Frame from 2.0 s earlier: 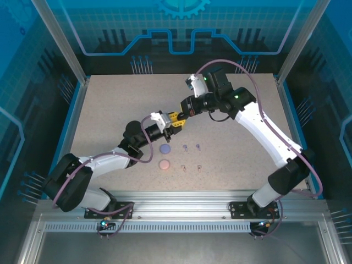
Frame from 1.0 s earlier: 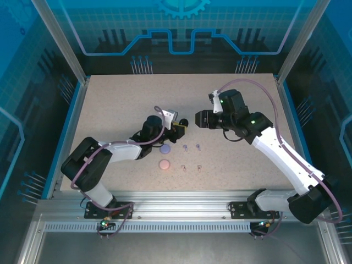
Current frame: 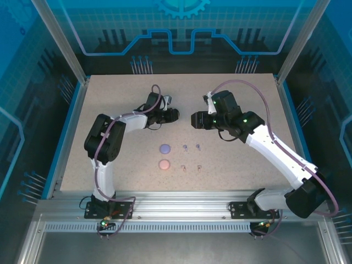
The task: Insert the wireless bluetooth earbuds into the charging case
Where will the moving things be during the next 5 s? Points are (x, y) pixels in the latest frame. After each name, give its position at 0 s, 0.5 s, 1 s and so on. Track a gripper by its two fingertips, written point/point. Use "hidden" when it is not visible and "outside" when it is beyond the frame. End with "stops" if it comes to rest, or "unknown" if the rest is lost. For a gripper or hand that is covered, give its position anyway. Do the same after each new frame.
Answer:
robot's left gripper: (174, 117)/(177, 117) (173, 119)/(178, 118) (171, 120)/(177, 118) (162, 106)/(170, 105) (147, 104)/(164, 106) (140, 100)/(158, 99) (150, 108)/(169, 113) (144, 109)/(164, 114) (141, 105)/(160, 105) (127, 107)/(146, 103) (123, 109)/(141, 103)
robot's right gripper: (193, 120)/(204, 119) (193, 121)/(204, 119) (192, 120)/(206, 119) (192, 120)/(206, 119) (185, 127)/(200, 124) (180, 127)/(196, 123) (171, 127)/(187, 124) (168, 130)/(184, 127) (172, 147)/(187, 144) (161, 153)/(176, 151) (157, 150)/(173, 150)

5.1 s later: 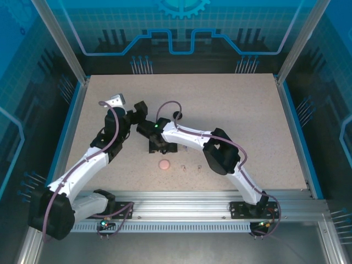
robot's left gripper: (123, 109)/(141, 103) (124, 110)/(141, 104) (125, 110)/(142, 104) (129, 111)/(146, 106) (136, 112)/(151, 107) (151, 114)/(164, 111) (166, 115)/(174, 114) (171, 112)/(178, 110) (174, 109)/(178, 108) (175, 107)/(178, 106) (176, 106)/(178, 106)
robot's right gripper: (157, 150)/(172, 150) (159, 152)/(172, 151) (159, 151)/(170, 150) (161, 147)/(169, 147) (171, 123)/(179, 125) (174, 112)/(181, 115) (174, 104)/(180, 109) stops

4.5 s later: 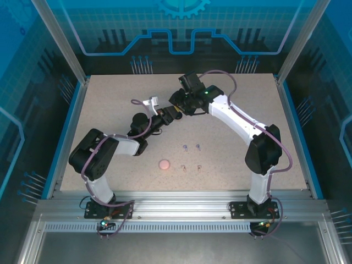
robot's left gripper: (175, 107)/(178, 106) (176, 106)/(178, 106) (177, 106)/(178, 106) (179, 104)/(180, 105) (180, 106)/(181, 107) stops
robot's right gripper: (172, 103)/(179, 108) (173, 102)/(179, 108) (177, 89)/(188, 99) (186, 97)/(198, 100) (182, 99)/(191, 97) (184, 103)/(190, 102) (192, 106)/(198, 106) (193, 104)/(197, 103) (189, 106)/(193, 106) (186, 106)/(189, 106) (186, 105)/(189, 104)

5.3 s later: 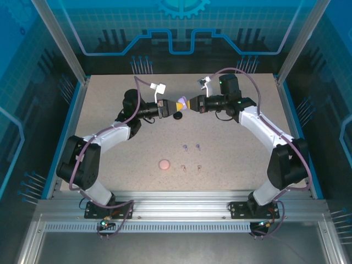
purple charging case: (182, 103) (184, 100) (185, 96) (186, 93) (185, 93) (183, 94) (182, 94) (182, 94) (179, 94) (175, 94) (171, 94)
robot's left gripper: (182, 106)/(183, 106) (181, 108)/(184, 109) (177, 94)/(181, 98) (178, 91)/(182, 95) (179, 93)/(183, 96) (180, 96)/(183, 98) (180, 96)/(183, 98) (181, 97)/(182, 97) (180, 99)/(181, 99) (176, 97)/(177, 97) (170, 97)/(172, 98)
robot's right gripper: (186, 105)/(187, 105) (187, 104)/(187, 104) (192, 95)/(192, 95) (191, 93)/(191, 93) (190, 94)/(190, 94) (187, 94)/(187, 94) (186, 94)/(186, 94) (185, 94)/(185, 94) (184, 94)/(191, 90) (197, 103)/(206, 99) (188, 128)/(199, 125)

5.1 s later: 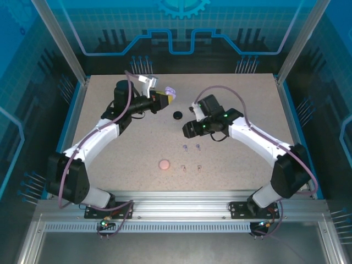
purple charging case: (170, 94) (163, 92) (160, 92) (159, 93) stops
robot's left gripper: (170, 96)/(172, 98) (162, 94)/(164, 95) (160, 95)/(162, 96) (159, 96)/(162, 97) stops
robot's right gripper: (186, 132)/(197, 129) (183, 146)/(193, 143) (181, 146)/(190, 144) (180, 147)/(188, 145) (182, 147)/(187, 146) stops

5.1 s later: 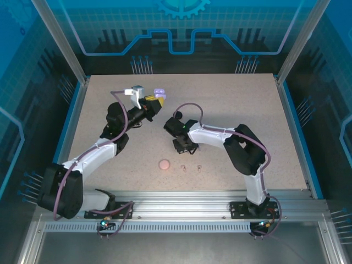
purple charging case: (159, 95) (163, 93) (174, 96) (178, 96) (178, 95) (178, 95) (178, 95) (177, 94) stops
robot's left gripper: (160, 98)/(162, 99) (163, 95)/(165, 97) (173, 98)/(175, 101) (178, 99)/(180, 102) (179, 97)/(181, 100) (178, 96)/(181, 99) (178, 96)/(181, 100) (179, 97)/(181, 100) (178, 96)/(181, 100) (178, 96)/(180, 99) (176, 94)/(178, 98)
robot's right gripper: (184, 149)/(187, 148) (193, 117)/(196, 117) (191, 92)/(194, 92) (191, 83)/(194, 82) (180, 86)/(183, 85) (178, 89)/(180, 88) (177, 89)/(180, 88) (177, 93)/(180, 92) (172, 96)/(178, 93) (191, 83)/(204, 80) (192, 113)/(205, 113)

